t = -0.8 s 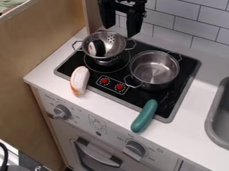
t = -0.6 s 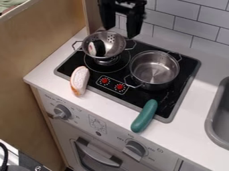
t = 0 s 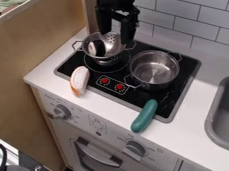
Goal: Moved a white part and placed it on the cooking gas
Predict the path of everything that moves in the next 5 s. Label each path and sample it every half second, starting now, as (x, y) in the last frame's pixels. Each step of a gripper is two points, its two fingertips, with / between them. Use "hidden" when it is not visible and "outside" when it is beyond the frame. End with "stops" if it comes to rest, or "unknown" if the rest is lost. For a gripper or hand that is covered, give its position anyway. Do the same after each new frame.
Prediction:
black and white sushi roll: (97, 48) (97, 48) (97, 48) (95, 47) (94, 47) (98, 46) (98, 42) (99, 38) (107, 53) (118, 73) (122, 87)
black robot gripper: (105, 33)/(126, 43) (101, 34)/(116, 48) (86, 35)/(97, 51) (91, 42)/(98, 54) (93, 43)/(99, 55) (96, 41)/(102, 52) (96, 37)/(103, 49) (97, 33)/(103, 45) (104, 49)/(113, 60) (113, 69)/(125, 81) (116, 82)/(130, 95)

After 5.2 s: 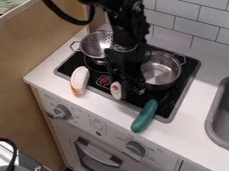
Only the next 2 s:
black and white sushi roll: (120, 89) (108, 93) (97, 99) (94, 97) (92, 96)
black robot gripper: (113, 84)/(127, 97) (102, 88)/(115, 101) (91, 88)/(107, 102) (92, 82)/(109, 95) (93, 79)/(111, 91)

